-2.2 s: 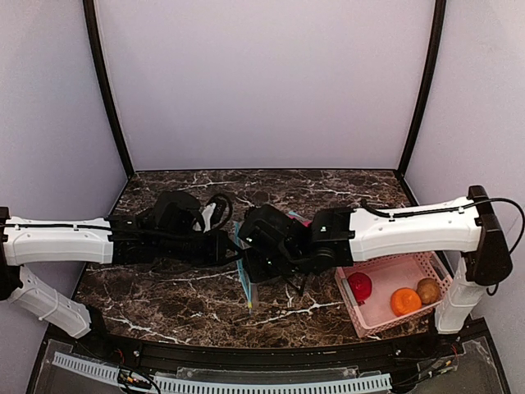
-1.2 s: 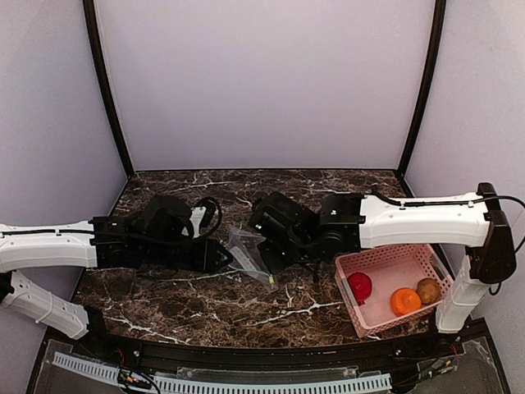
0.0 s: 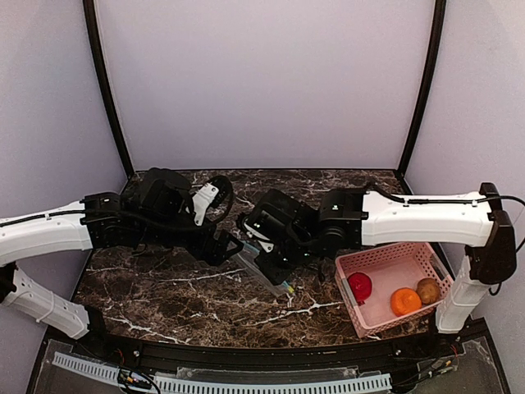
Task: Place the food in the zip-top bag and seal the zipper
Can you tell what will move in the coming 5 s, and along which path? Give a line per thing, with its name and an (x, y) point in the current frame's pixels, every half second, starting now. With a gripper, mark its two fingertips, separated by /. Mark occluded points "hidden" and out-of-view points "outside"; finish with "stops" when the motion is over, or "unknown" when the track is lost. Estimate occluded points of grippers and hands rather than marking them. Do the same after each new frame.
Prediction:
clear zip-top bag with blue zipper: (263, 268) (262, 269) (261, 270) (259, 269) (258, 269) (252, 265) (245, 262) stops
red apple: (358, 286) (358, 286) (358, 286) (358, 286) (358, 286) (358, 286) (358, 286) (358, 286) (358, 286) (360, 284) (363, 277)
left gripper: (244, 244)/(242, 249) (242, 244)/(240, 249) (240, 244)/(238, 249) (236, 250)/(235, 254) (232, 253)/(231, 257) (228, 251)/(228, 255) (224, 249)/(223, 253) (219, 252)/(218, 256) (219, 254)/(218, 258) stops
right gripper: (272, 280)/(277, 284) (272, 282)/(277, 287) (272, 284)/(276, 288) (272, 284)/(276, 288) (272, 284)/(276, 288) (269, 278)/(278, 285) (274, 270)/(287, 282) (326, 266)/(335, 280) (354, 273)/(360, 286) (352, 275)/(359, 288) (355, 267)/(362, 279)

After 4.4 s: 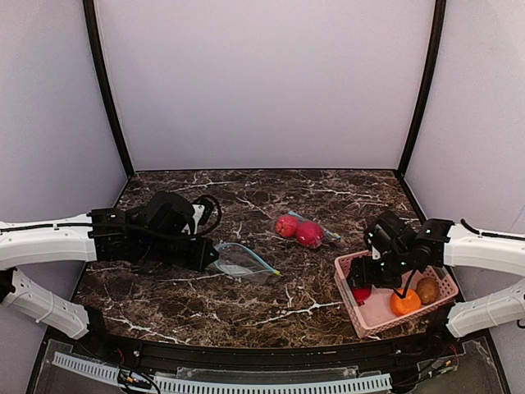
clear zip-top bag with blue zipper: (242, 261) (243, 262) (245, 264) (255, 267) (262, 271) (262, 273) (260, 273) (259, 274) (259, 275) (259, 273) (260, 270)
red apple: (358, 286) (362, 279) (366, 271) (329, 258) (271, 250) (252, 258) (259, 268) (259, 272) (256, 274) (258, 273) (263, 272)
left gripper: (219, 254)/(218, 258) (220, 256)/(219, 260) (220, 258)/(220, 261) (231, 261)/(230, 264) (238, 264)/(238, 267) stops
right gripper: (351, 277)/(358, 291) (354, 269)/(361, 282) (357, 261)/(364, 273) (323, 251)/(328, 263) (269, 249)/(268, 260) (254, 254)/(247, 268) (262, 261)/(253, 276) (256, 263)/(257, 280) (247, 264)/(260, 283) (248, 265)/(261, 284) (253, 263)/(262, 285)

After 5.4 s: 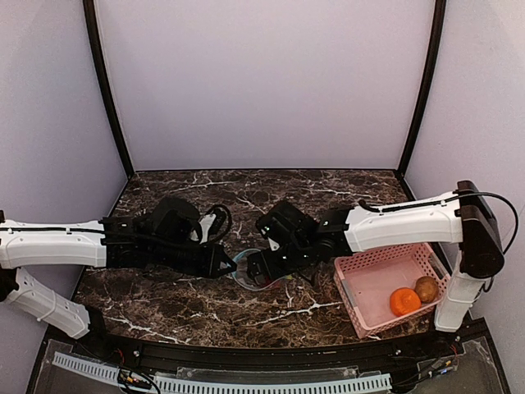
orange: (405, 302) (405, 302) (405, 302) (405, 302) (405, 302) (405, 302) (396, 305) (386, 310) (384, 311) (379, 294) (374, 273)
right gripper: (249, 262)/(258, 283) (255, 257)/(262, 278) (258, 259)/(266, 281) (267, 251)/(281, 265) (343, 251)/(350, 267) (373, 273)/(406, 289) (371, 284)/(412, 299) (362, 287)/(402, 299) (366, 301)/(404, 311) (362, 286)/(391, 295) (360, 264)/(378, 271)

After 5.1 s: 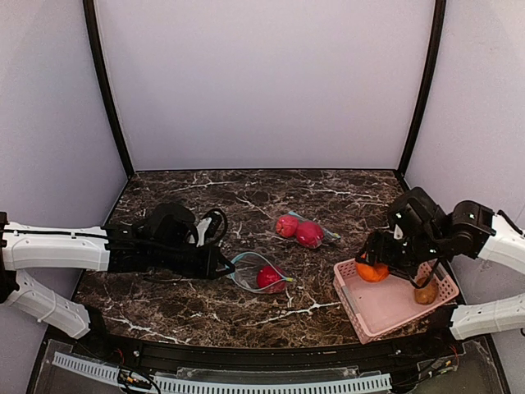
orange: (372, 267) (317, 255) hidden hidden hidden (248, 272) (249, 272) (251, 271) (250, 269) (248, 268) (246, 269)
right gripper: (359, 258)/(374, 264) (284, 252)/(296, 266) (240, 263)/(245, 279) (243, 263)/(248, 282) (248, 264)/(254, 285) (252, 264)/(259, 287) (245, 263)/(258, 282) (240, 262)/(256, 279) (240, 259)/(256, 276) (241, 254)/(258, 271) (253, 261)/(262, 272)

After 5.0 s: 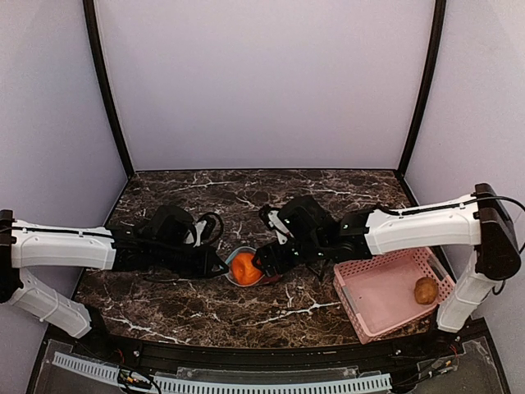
clear zip-top bag with blue zipper: (252, 268) (244, 268) (240, 266) (241, 263) (238, 264) (232, 266) stops
red apple: (267, 270) hidden hidden (250, 263) (249, 263) hidden (241, 258) (242, 261) stops
orange: (246, 268) (238, 272) (234, 270) (234, 267) (231, 268) (223, 269) stops
left gripper: (229, 268)/(228, 271) (228, 269)/(228, 273) (229, 269)/(228, 272) (225, 266)/(224, 269) (224, 267)/(224, 270) (225, 269)/(224, 272) (219, 262)/(218, 265) (217, 261)/(216, 264) (216, 264)/(215, 268) stops
right gripper: (253, 260)/(262, 272) (247, 267)/(255, 276) (244, 264)/(252, 274) (248, 262)/(257, 272) (235, 267)/(244, 275) (227, 265)/(236, 275) (239, 263)/(251, 274) (263, 275)/(280, 284) (268, 276)/(282, 282) (266, 269)/(273, 273) (263, 262)/(265, 266)

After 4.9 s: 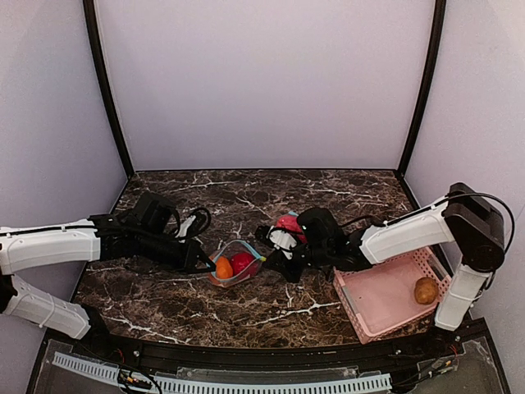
clear zip-top bag with blue zipper: (234, 264) (232, 260) (231, 310) (239, 312) (238, 322) (235, 326) (230, 327) (232, 321) stops
red apple: (242, 264) (248, 263) (252, 308) (258, 315) (258, 323) (255, 325) (249, 322) (253, 314) stops
orange: (220, 268) (221, 260) (221, 317) (228, 315) (228, 328) (225, 332) (218, 331) (224, 329) (224, 329) (226, 330) (230, 332)
left gripper: (216, 266)/(215, 269) (202, 255)/(201, 259) (202, 238)/(200, 243) (237, 267)/(243, 289) (251, 286)/(255, 303) (255, 298)/(256, 309) (251, 305)/(250, 309) (253, 295)/(252, 299) (253, 295)/(252, 299) (255, 297)/(253, 301) (258, 300)/(256, 305)
right gripper: (262, 262)/(265, 266) (267, 263)/(267, 268) (264, 293)/(265, 298) (267, 302)/(268, 308) (267, 306)/(268, 311) (272, 301)/(272, 311) (282, 290)/(279, 308) (278, 279)/(273, 296) (273, 287)/(271, 297) (266, 290)/(266, 296) (265, 291)/(265, 296)

